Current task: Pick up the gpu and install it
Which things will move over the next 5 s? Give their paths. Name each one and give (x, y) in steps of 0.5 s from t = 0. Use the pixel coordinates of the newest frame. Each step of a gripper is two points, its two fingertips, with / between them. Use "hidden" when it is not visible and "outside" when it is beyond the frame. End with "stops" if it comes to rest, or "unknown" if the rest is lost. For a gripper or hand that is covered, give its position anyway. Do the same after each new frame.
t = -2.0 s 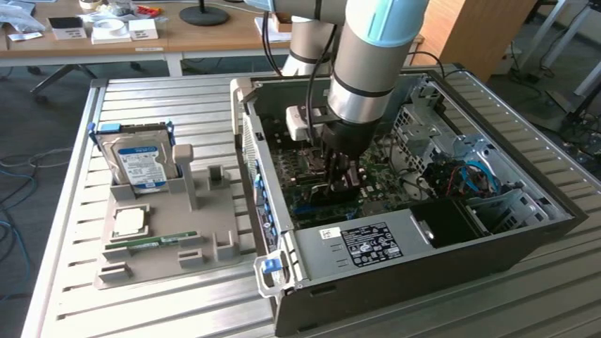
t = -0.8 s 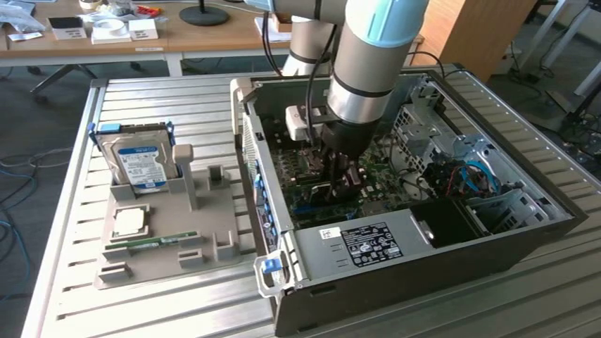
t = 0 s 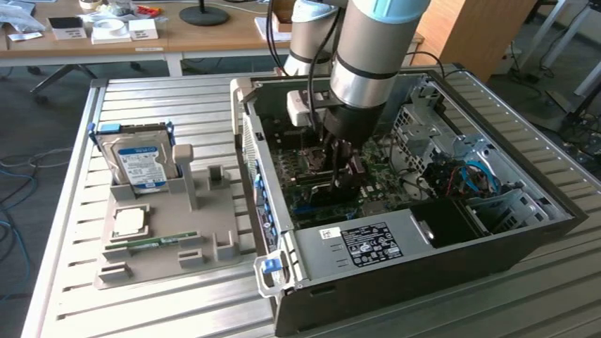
gripper: (328, 170)/(335, 190) (328, 166)/(336, 186) (330, 161)/(338, 181) (330, 158)/(338, 178) (330, 158)/(338, 178) (330, 158)/(338, 178) (331, 160)/(337, 177) (332, 165)/(336, 173) stops

